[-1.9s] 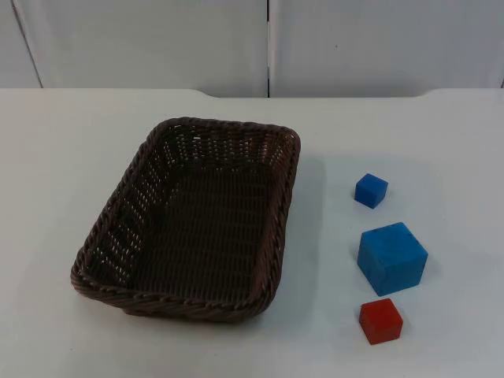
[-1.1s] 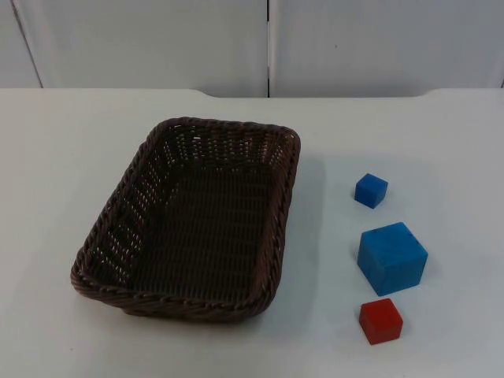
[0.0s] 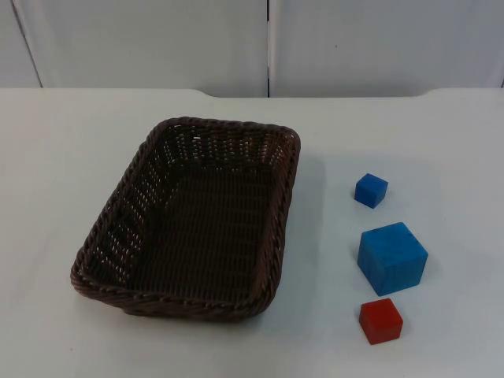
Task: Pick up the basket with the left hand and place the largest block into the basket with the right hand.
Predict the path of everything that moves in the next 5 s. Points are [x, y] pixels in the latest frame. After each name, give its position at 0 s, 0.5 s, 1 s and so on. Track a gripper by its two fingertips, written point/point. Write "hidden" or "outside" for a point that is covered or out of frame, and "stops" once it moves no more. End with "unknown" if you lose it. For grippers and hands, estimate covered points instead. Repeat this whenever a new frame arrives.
robot's left gripper: outside outside outside/[36, 117] [26, 149]/[106, 145] [68, 135]/[136, 137] [101, 168]/[160, 169] [121, 194]/[177, 193] [122, 209]/[177, 208] [122, 208]/[176, 207] [136, 207]/[161, 207] [146, 205]/[153, 204]

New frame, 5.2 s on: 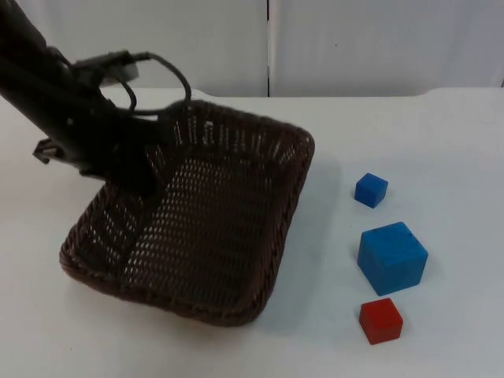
dark brown wicker basket: [194, 213] [193, 162] [182, 191] [172, 221] [163, 244] [165, 243] stops
robot's left gripper: [144, 182]/[152, 181] [140, 137]/[148, 135] [120, 171]/[130, 168] [99, 211]/[109, 209] [100, 210]/[110, 208] [102, 209]/[112, 207] [105, 208]/[114, 206] [105, 212]/[115, 210] stops

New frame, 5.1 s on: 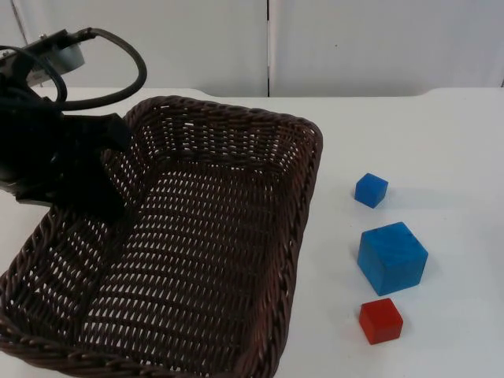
large blue cube: [392, 258] [392, 258] [392, 258] [392, 258] [392, 258] [392, 258] [392, 258] [392, 258] [392, 258] [414, 202] [461, 94]
robot's right gripper: outside outside outside [485, 176]/outside [409, 230]/[480, 206] [367, 238]/[435, 222] [348, 259]/[411, 241] [348, 253]/[410, 237] [363, 270]/[405, 258] [380, 214]/[415, 205] [437, 98]/[479, 89]

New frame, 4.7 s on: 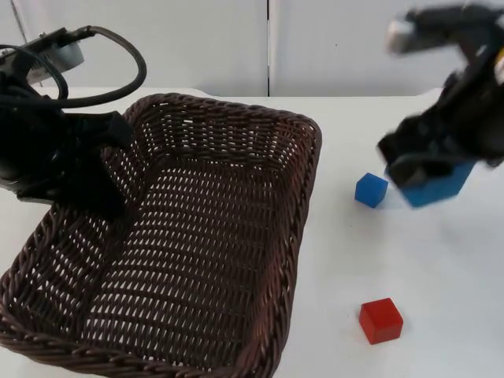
large blue cube: [429, 165] [482, 46] [478, 44] [429, 50] [314, 66] [257, 80] [249, 110] [246, 153] [243, 187] [243, 190] [243, 193]
robot's right gripper: [403, 172]/[441, 162] [460, 53]/outside [463, 47]/outside [423, 47]/[465, 33] [277, 67]/[316, 48] [225, 93]/[264, 74] [220, 96]/[259, 77] [222, 193]/[255, 171] [207, 205]/[263, 168] [226, 101]/[299, 62] [349, 46]/[427, 2]

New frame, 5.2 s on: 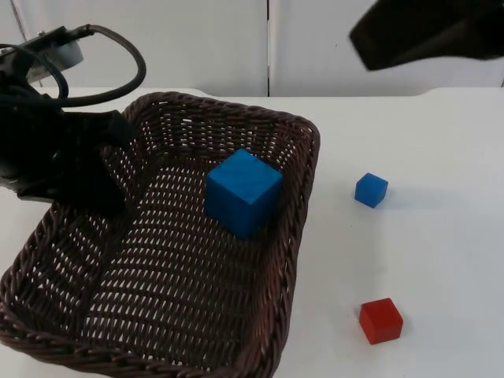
dark brown wicker basket: [166, 240] [166, 238] [184, 187] [219, 183] [242, 184] [248, 192] stops
large blue cube: [243, 193] [244, 191] [248, 144] [266, 144] [279, 149] [282, 160] [283, 165] stops
robot's left gripper: [107, 206]/[117, 204] [108, 204]/[117, 202] [125, 167]/[134, 164] [170, 187]/[178, 183] [186, 178]/[193, 174] [180, 184]/[211, 164] [173, 190]/[219, 162] [158, 172]/[207, 148] [126, 171]/[183, 147] [66, 80]/[135, 60] outside
robot's right gripper: [388, 37]/outside outside outside outside outside outside outside outside outside outside outside

